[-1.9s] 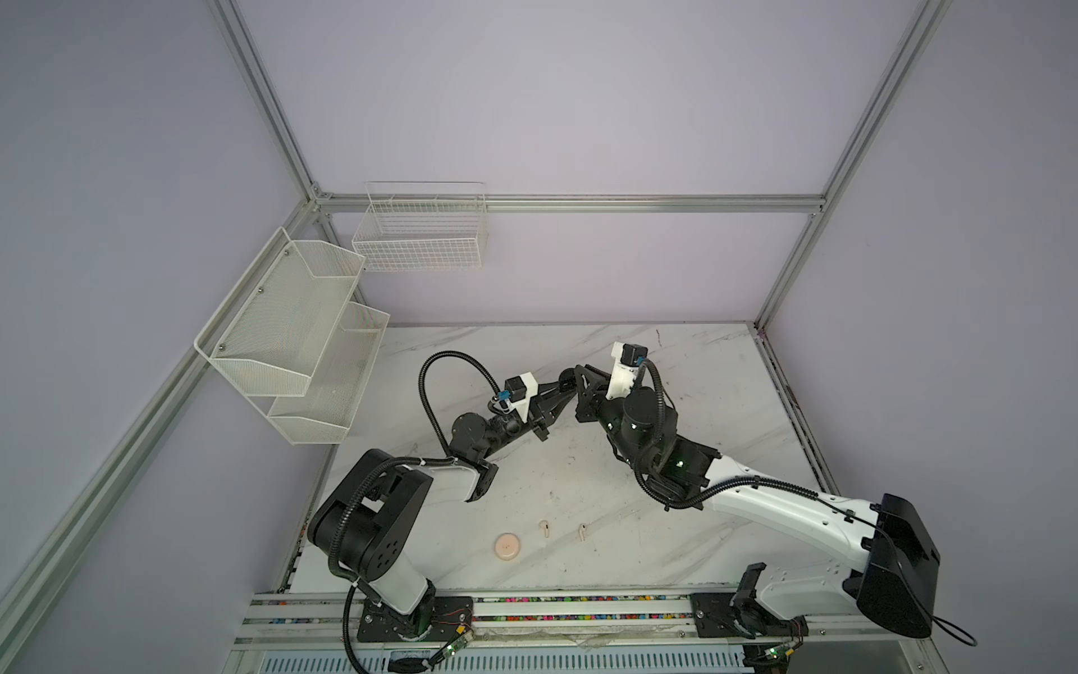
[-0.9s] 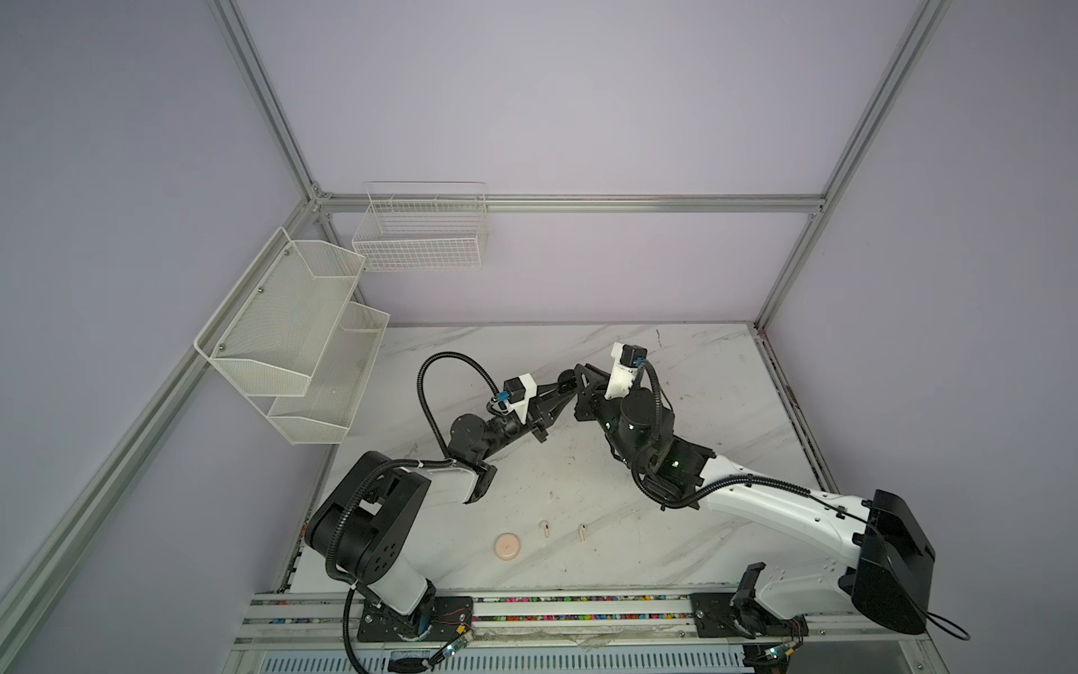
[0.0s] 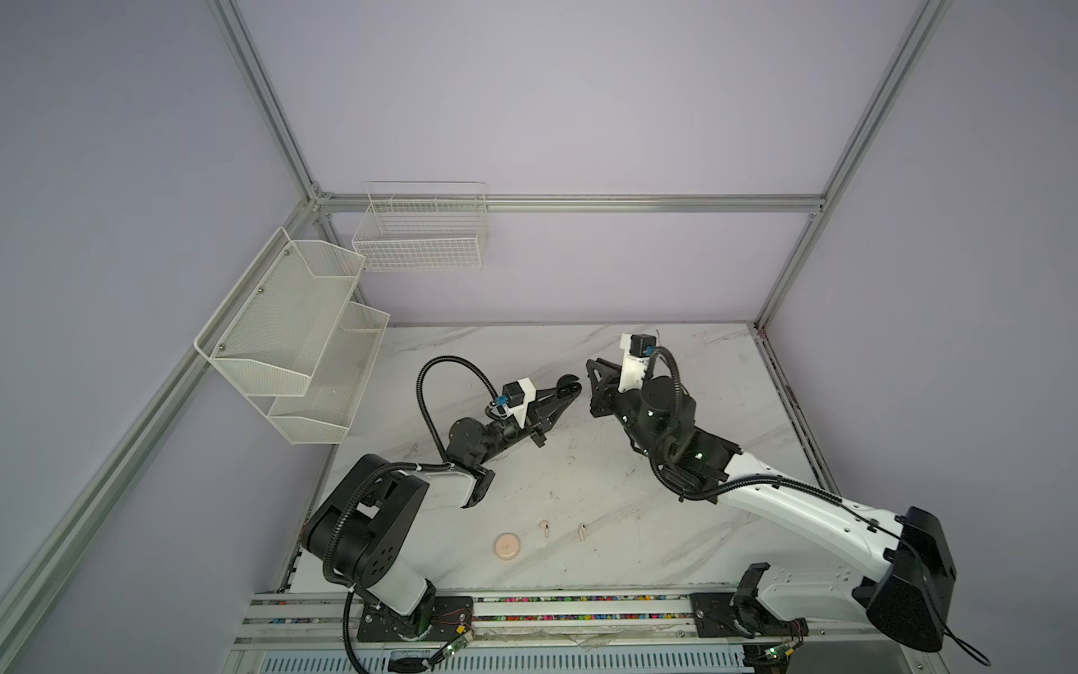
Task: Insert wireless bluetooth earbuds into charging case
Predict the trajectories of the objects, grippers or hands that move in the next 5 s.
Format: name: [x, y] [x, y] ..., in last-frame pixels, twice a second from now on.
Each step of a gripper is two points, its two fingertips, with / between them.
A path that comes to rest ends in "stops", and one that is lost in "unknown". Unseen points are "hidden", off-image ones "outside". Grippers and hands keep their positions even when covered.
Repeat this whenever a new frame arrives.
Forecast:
black charging case: [568, 386] [565, 399] [563, 404] [563, 404] [563, 404] [563, 398] [565, 384] [561, 376] [567, 377] [566, 366] [566, 364]
black earbud: [590, 364] [595, 364] [566, 406] [562, 401] [561, 395] [569, 381] [601, 350] [593, 356] [584, 369] stops
robot's left gripper: [567, 389]/[572, 397] [561, 402]/[564, 411] [561, 408]/[563, 416] [562, 410]/[564, 418] [562, 409]/[564, 418] [562, 403]/[565, 412] [565, 382]/[569, 389] [560, 378]/[563, 387] [566, 377]/[570, 385] [564, 367]/[568, 376] [565, 366]/[570, 374]
robot's right gripper: [590, 360]/[596, 359] [589, 370]/[593, 364] [566, 409]/[569, 403] [562, 401]/[565, 395] [563, 394]/[566, 388] [568, 381]/[571, 375] [601, 347]/[607, 343] [592, 355]/[597, 351] [583, 373]/[587, 368] [587, 362]/[591, 357] [583, 363]/[588, 358]

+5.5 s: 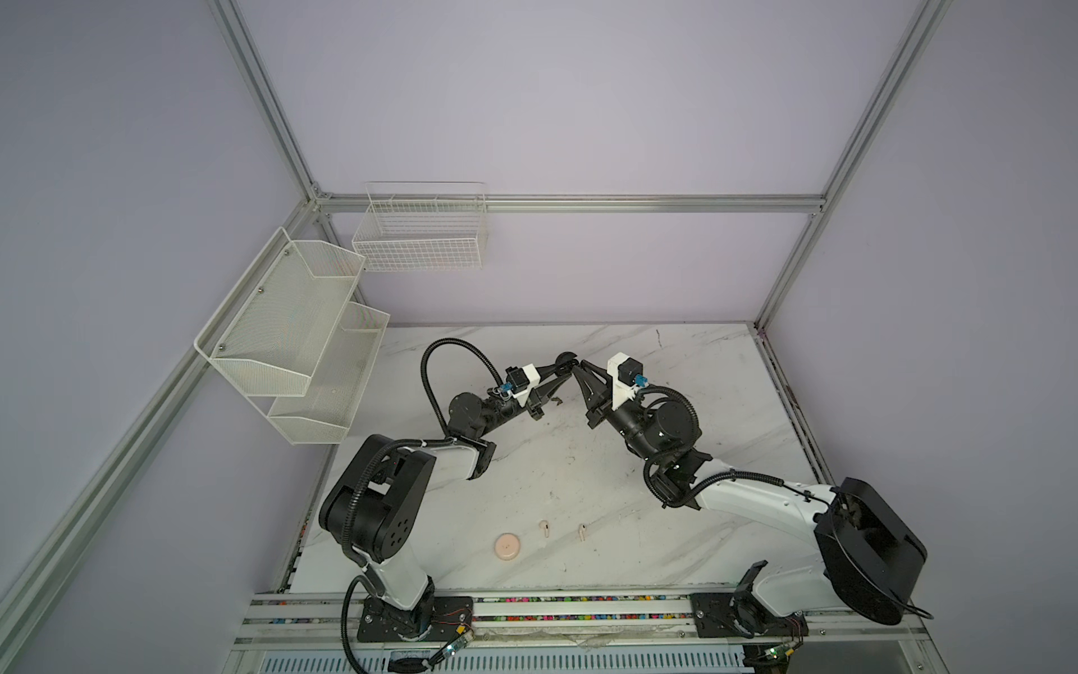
black charging case: [566, 362] [566, 362] [566, 362] [565, 361] [564, 360] [565, 359] [565, 358] [564, 357] [563, 356] [552, 370] [535, 388]
black earbud: [573, 364] [572, 359] [571, 356] [571, 355] [571, 354] [572, 354] [571, 353] [567, 381] [564, 430] [531, 457] [524, 465]
robot's left gripper: [565, 365]/[569, 373] [564, 364]/[569, 373] [564, 364]/[569, 372] [564, 364]/[569, 372] [564, 363]/[568, 371] [564, 363]/[569, 371] [564, 362]/[569, 370] [563, 361]/[568, 369] [563, 360]/[568, 367] [555, 373]/[560, 379] [518, 386]/[524, 393]
robot's right gripper: [575, 369]/[580, 364] [573, 359]/[579, 355] [572, 356]/[577, 352] [572, 355]/[578, 351] [573, 353]/[579, 350] [573, 354]/[579, 350] [571, 353]/[576, 350] [567, 353]/[576, 348] [565, 355]/[577, 348] [620, 327]/[634, 322] [568, 431]/[574, 429]

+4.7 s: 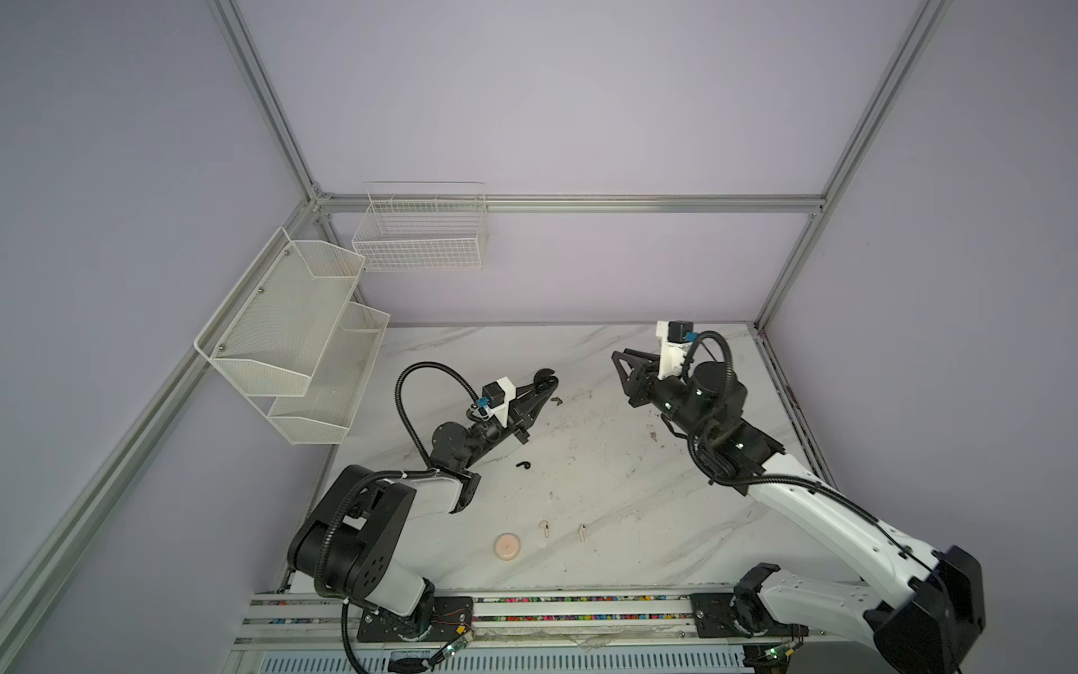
black charging case: [546, 379] [527, 395] [543, 411] [550, 431] [547, 441] [544, 445] [541, 442] [537, 441] [522, 452] stops
robot's left gripper: [543, 383]/[549, 390] [517, 395]/[523, 403] [542, 415]/[545, 426] [548, 429]/[549, 441] [546, 438]/[546, 451] [541, 441]/[542, 453] [540, 437]/[542, 449] [535, 439]/[537, 451] [518, 451]/[522, 462] stops
robot's right gripper: [610, 356]/[620, 353] [550, 446]/[556, 444] [557, 445]/[560, 441] [561, 442]/[564, 439] [537, 455]/[544, 447] [530, 466]/[538, 459] [523, 468]/[528, 464] [530, 458]/[538, 450] [516, 438]/[523, 433] [514, 460]/[522, 453] [517, 465]/[525, 458]

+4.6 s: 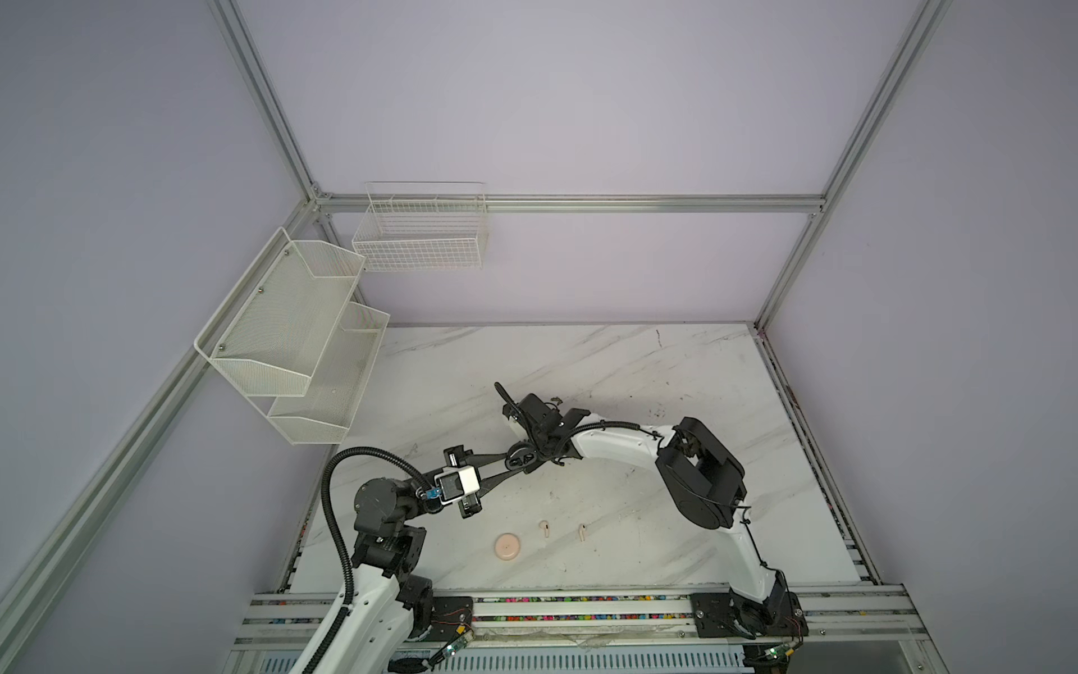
black charging case: [520, 455] [520, 455] [521, 447] [522, 437] [526, 428] [535, 415] [541, 395] [544, 378] [542, 374] stops
black earbud: hidden hidden hidden hidden [558, 437] [568, 407] [568, 363] [562, 349] [556, 363] [547, 364] [544, 363]
robot's left gripper: [519, 452]/[522, 464] [518, 452]/[522, 464] [517, 452]/[521, 464] [519, 441]/[523, 452] [524, 429]/[528, 439] [533, 423]/[537, 433] [542, 396]/[547, 406] [542, 379]/[547, 388] stops
robot's right gripper: [513, 461]/[522, 454] [518, 464]/[525, 458] [519, 462]/[524, 458] [539, 450]/[545, 447] [558, 425]/[564, 423] [569, 379]/[574, 377] [579, 336]/[585, 334] [563, 343]/[569, 340] [553, 364]/[558, 361] [546, 365]/[552, 361] [544, 364]/[550, 360]

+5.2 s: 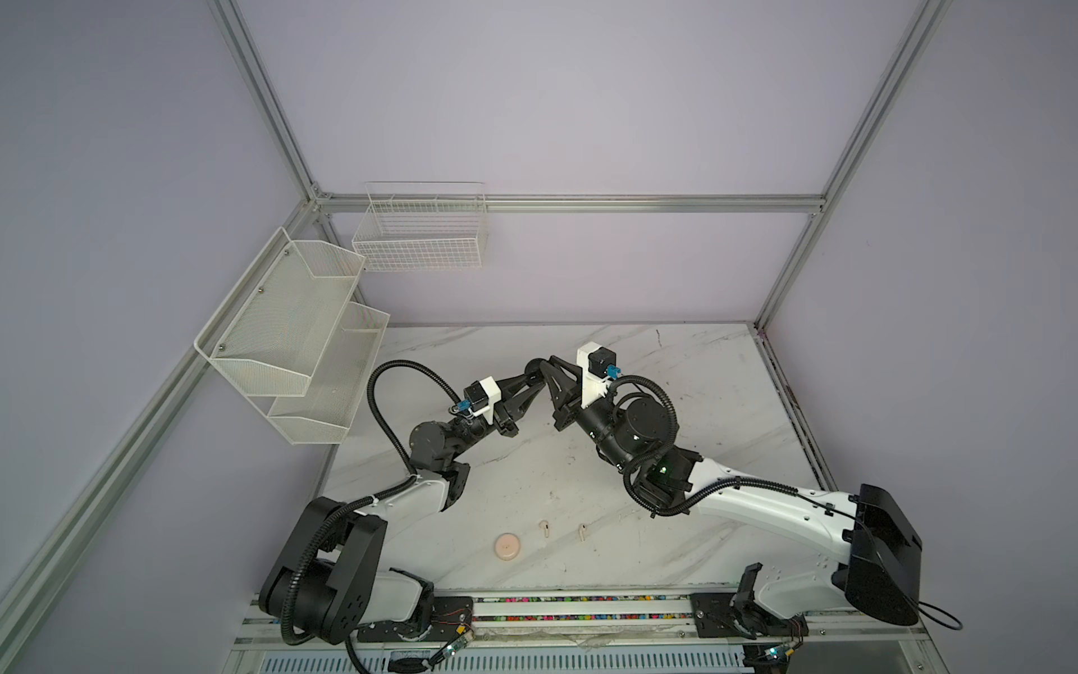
black charging case: [536, 371] [536, 371] [537, 371] [537, 371] [537, 369] [535, 368] [535, 372] [543, 394] [553, 413] stops
robot's left gripper: [537, 374]/[543, 382] [537, 373]/[543, 382] [538, 375]/[544, 383] [539, 376]/[544, 384] [537, 373]/[543, 382] [534, 370]/[540, 378] [533, 373]/[539, 381] [542, 399]/[546, 408] [552, 420]/[554, 428] stops
robot's right gripper: [544, 362]/[550, 359] [543, 362]/[550, 359] [545, 365]/[551, 361] [545, 367]/[551, 363] [540, 369]/[555, 360] [531, 366]/[557, 351] [537, 346]/[561, 326] [558, 362]/[565, 344] [538, 420]/[540, 402] [542, 420]/[547, 402] [549, 421]/[552, 409]

